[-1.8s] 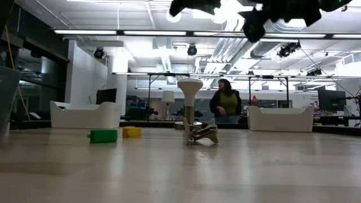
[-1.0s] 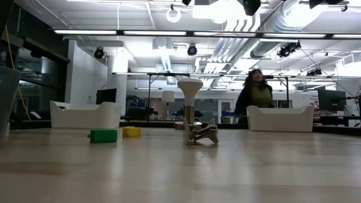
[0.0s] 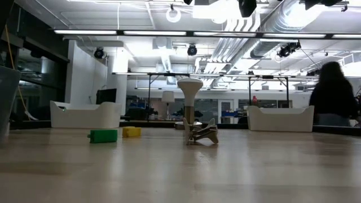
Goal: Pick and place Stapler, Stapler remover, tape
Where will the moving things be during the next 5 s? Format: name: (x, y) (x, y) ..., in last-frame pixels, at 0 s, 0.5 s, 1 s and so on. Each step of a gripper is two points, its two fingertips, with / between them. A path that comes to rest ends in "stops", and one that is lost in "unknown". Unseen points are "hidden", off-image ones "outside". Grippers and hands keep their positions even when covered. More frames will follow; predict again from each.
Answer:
teal staple remover: hidden (231, 24) (255, 64) (273, 101) (272, 111) hidden hidden hidden hidden hidden hidden
robot's left gripper: outside (202, 18)/(215, 4) (187, 24)/(199, 11) (182, 27)/(195, 14) (175, 35)/(190, 22) (177, 47)/(192, 29) (184, 83)/(174, 83) (200, 111)/(184, 119) (199, 118)/(179, 126) (205, 131)/(183, 142) (205, 130)/(187, 137)
robot's right gripper: outside (222, 14)/(222, 19) (253, 70)/(256, 71) (265, 98)/(269, 98) (267, 110)/(275, 109) (257, 98)/(268, 101) (250, 71)/(256, 79) (258, 60)/(263, 70) (260, 59)/(264, 70) stops

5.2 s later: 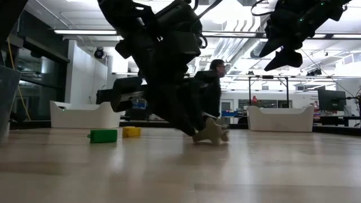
beige staple remover: (210, 132) (213, 132) (215, 132) (215, 132) (219, 126) (238, 95) (252, 57) (255, 27) (254, 26) (254, 27) (255, 32)
robot's left gripper: (202, 131)/(194, 134) (203, 132)/(199, 133) (218, 115)/(208, 119) (223, 131)/(205, 142) (215, 136)/(204, 142) (217, 131)/(214, 133) (248, 54)/(249, 56) (246, 31)/(249, 31) (245, 33)/(248, 33) stops
robot's right gripper: (260, 57)/(265, 70) (260, 57)/(265, 70) (262, 57)/(267, 70) (262, 57)/(267, 71) (263, 58)/(267, 71) (263, 53)/(266, 68) (269, 21)/(262, 39) (271, 18)/(261, 29) (261, 22)/(251, 30) (254, 25)/(249, 29) (253, 26)/(251, 28)

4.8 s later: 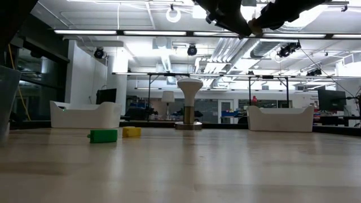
beige staple remover: (254, 27) (256, 39) (276, 69) (277, 95) (278, 104) hidden hidden hidden hidden hidden hidden
yellow mini stapler: (131, 132) (131, 132) (131, 132) (131, 132) (131, 132) (131, 132) (131, 132) (131, 132) (131, 132) (130, 132) (127, 118)
robot's left gripper: (245, 35)/(247, 34) (240, 36)/(247, 36) (203, 54)/(210, 57) (169, 70)/(177, 73) (143, 94)/(156, 97) (135, 98)/(151, 101) (123, 112)/(141, 116) (122, 130)/(141, 133) (124, 138)/(138, 139) (125, 139)/(131, 140) (131, 126)/(135, 127)
robot's right gripper: (253, 26)/(250, 28) (255, 35)/(253, 37) (273, 67)/(276, 66) (274, 90)/(278, 90) (274, 101)/(279, 101) (271, 102)/(281, 102) (267, 101)/(278, 103) stops

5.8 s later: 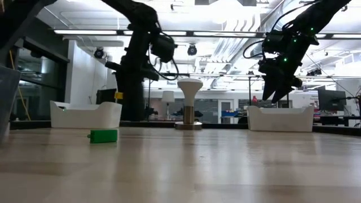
yellow mini stapler: (121, 96) (108, 99) (101, 103) hidden hidden hidden hidden hidden hidden hidden hidden
green mini stapler: (103, 136) (103, 136) (103, 136) (103, 136) (103, 136) (103, 136) (103, 136) (102, 136) (101, 136) (101, 133) (102, 116)
robot's left gripper: (120, 98)/(122, 99) (107, 97)/(110, 98) (96, 105)/(100, 107) (94, 104)/(102, 107) (107, 83)/(115, 83) (108, 72)/(119, 71) (107, 92)/(122, 89) (94, 131)/(118, 133) (97, 140)/(117, 141) (95, 146)/(99, 146) (114, 97)/(117, 97)
robot's right gripper: (264, 100)/(273, 103) (264, 100)/(274, 103) (265, 100)/(275, 103) (266, 101)/(276, 104) (269, 102)/(278, 104) (267, 96)/(276, 99) (269, 87)/(277, 91) stops

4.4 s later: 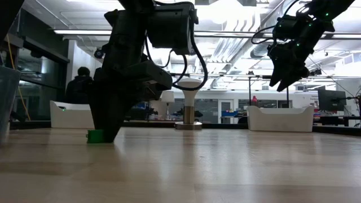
green mini stapler: (100, 136) (102, 119) (103, 103) (104, 90) hidden hidden hidden hidden hidden hidden hidden
robot's left gripper: (95, 148)/(100, 149) (114, 108)/(117, 108) (114, 86)/(117, 86) (100, 94)/(103, 95) (93, 107)/(100, 109) (101, 96)/(107, 96) (110, 64)/(116, 61) (112, 43)/(115, 34) (116, 54)/(118, 44) (115, 58)/(117, 49) (113, 63)/(115, 55)
robot's right gripper: (271, 86)/(279, 91) (271, 86)/(278, 91) (271, 86)/(279, 91) (271, 87)/(280, 92) (272, 87)/(281, 92) (275, 89)/(286, 93) (276, 65)/(284, 76) (300, 27)/(304, 46) (286, 11)/(279, 33) (269, 29)/(267, 47) (266, 26)/(260, 46)

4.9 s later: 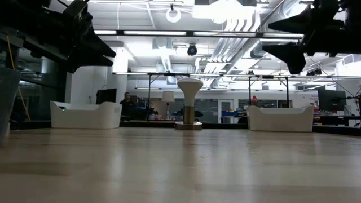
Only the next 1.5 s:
robot's right gripper: (266, 29)/(261, 49) (272, 58)/(267, 75) (284, 54)/(276, 71) (285, 54)/(276, 72)

